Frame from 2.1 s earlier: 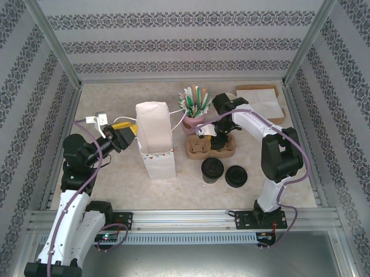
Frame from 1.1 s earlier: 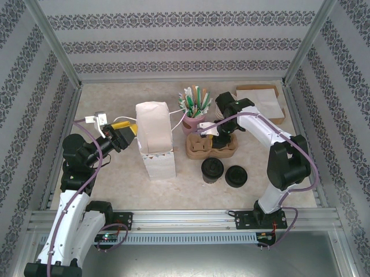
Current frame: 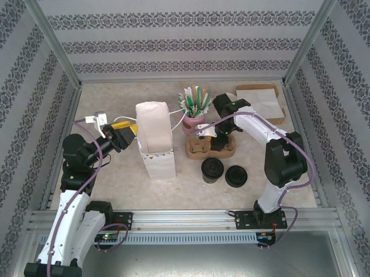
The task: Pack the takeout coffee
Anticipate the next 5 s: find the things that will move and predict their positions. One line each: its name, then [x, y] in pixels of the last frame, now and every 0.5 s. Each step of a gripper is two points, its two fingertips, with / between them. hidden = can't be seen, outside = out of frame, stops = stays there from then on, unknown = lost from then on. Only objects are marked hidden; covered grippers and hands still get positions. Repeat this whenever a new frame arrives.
brown pulp cup carrier: [211, 145] [211, 145] [211, 145] [211, 145] [211, 145] [211, 144] [211, 143] [212, 139] [213, 138] [215, 134] [218, 134]
robot's left gripper: [130, 123]/[137, 126] [130, 123]/[137, 126] [130, 123]/[137, 126] [130, 123]/[137, 126] [130, 123]/[137, 126] [130, 123]/[137, 126] [130, 123]/[137, 126] [130, 123]/[137, 126] [129, 122]/[136, 125] [118, 112]/[127, 115] [114, 124]/[126, 120]
robot's right gripper: [211, 148]/[210, 141] [211, 149]/[209, 141] [210, 148]/[209, 139] [210, 148]/[209, 140] [210, 147]/[209, 140] [210, 145]/[210, 139] [211, 144]/[210, 138] [212, 143]/[212, 136] [212, 142]/[212, 136] [214, 138]/[215, 131] [219, 137]/[221, 130]

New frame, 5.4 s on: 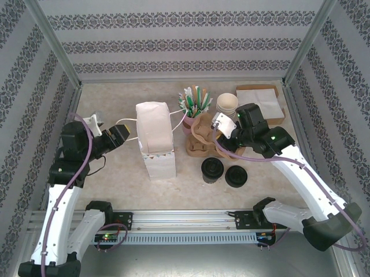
paper gift bag: [156, 140] [161, 140] [161, 140] [157, 140] [157, 141] [157, 141] [157, 141] [161, 143] [166, 149] [169, 152] [169, 151]
brown pulp cup carrier: [217, 136] [216, 134] [215, 130] [217, 129] [220, 133] [222, 132] [223, 131] [225, 128] [224, 124] [208, 124] [183, 128]
robot's left gripper: [121, 133]/[129, 129] [129, 137]/[134, 133] [132, 135]/[137, 132] [109, 119]/[124, 118] [127, 99]/[141, 103] [136, 98]/[149, 107] [145, 101]/[154, 108] [151, 109]/[153, 110] [148, 121]/[148, 121] [148, 125]/[148, 125] [145, 127]/[145, 127]
robot's right gripper: [217, 139]/[220, 134] [216, 133]/[221, 129] [212, 130]/[217, 127] [214, 129]/[219, 126] [217, 132]/[223, 130] [219, 135]/[224, 132] [221, 132]/[227, 128] [223, 130]/[229, 127] [222, 127]/[228, 123] [212, 123]/[216, 118] [182, 130]/[185, 124]

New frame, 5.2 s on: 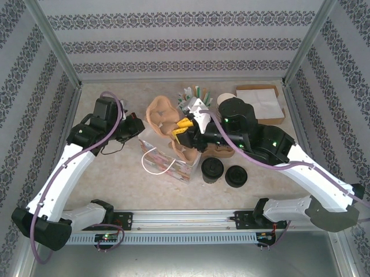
brown pulp cup carrier: [172, 130] [163, 128] [157, 128] [162, 125] [165, 129] [168, 134] [171, 138] [172, 139] [172, 140] stops
robot's left gripper: [144, 127]/[144, 127] [140, 132]/[145, 129] [131, 129]/[141, 125] [119, 128]/[131, 126] [121, 128]/[133, 126] [119, 128]/[132, 126] [119, 129]/[132, 127] [120, 129]/[133, 128] [123, 130]/[136, 129] [128, 131]/[140, 130] [134, 133]/[146, 132]
robot's right gripper: [174, 132]/[178, 127] [164, 131]/[168, 125] [159, 131]/[163, 125] [162, 129]/[166, 123] [164, 134]/[166, 128] [167, 138]/[170, 133] [170, 140]/[172, 134] [171, 141]/[174, 136] [172, 143]/[174, 137] stops

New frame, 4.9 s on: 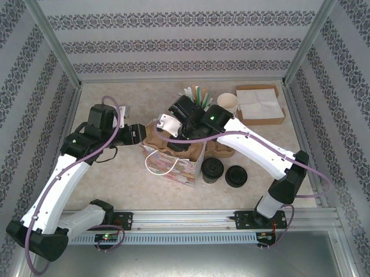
brown pulp cup carrier: [173, 142] [173, 142] [173, 144] [174, 147] [174, 149] [174, 151] [174, 152] [174, 153] [173, 155] [173, 157] hidden
robot's left gripper: [134, 133]/[145, 132] [133, 130]/[145, 129] [133, 129]/[145, 128] [133, 129]/[145, 128] [133, 129]/[144, 128] [133, 129]/[144, 128] [133, 130]/[144, 129] [133, 130]/[144, 129] [133, 130]/[144, 129] [128, 124]/[139, 123] [128, 124]/[139, 122]
robot's right gripper: [171, 145]/[173, 140] [171, 145]/[173, 140] [172, 147]/[174, 142] [172, 150]/[174, 145] [173, 154]/[175, 149] [173, 156]/[174, 151] [172, 157]/[174, 152] [172, 158]/[174, 152] [171, 159]/[173, 154] [171, 162]/[173, 157] [171, 164]/[173, 159]

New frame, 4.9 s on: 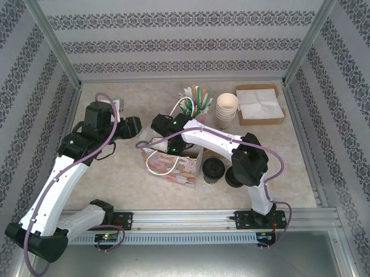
robot's right gripper: [171, 164]/[173, 159] [171, 169]/[173, 164] [172, 172]/[174, 167] [172, 173]/[174, 167] [170, 172]/[174, 161] [167, 170]/[174, 153] [164, 161]/[172, 142] [163, 152]/[173, 132] [162, 139]/[178, 120] [173, 132]/[187, 121] [225, 118]/[249, 112]

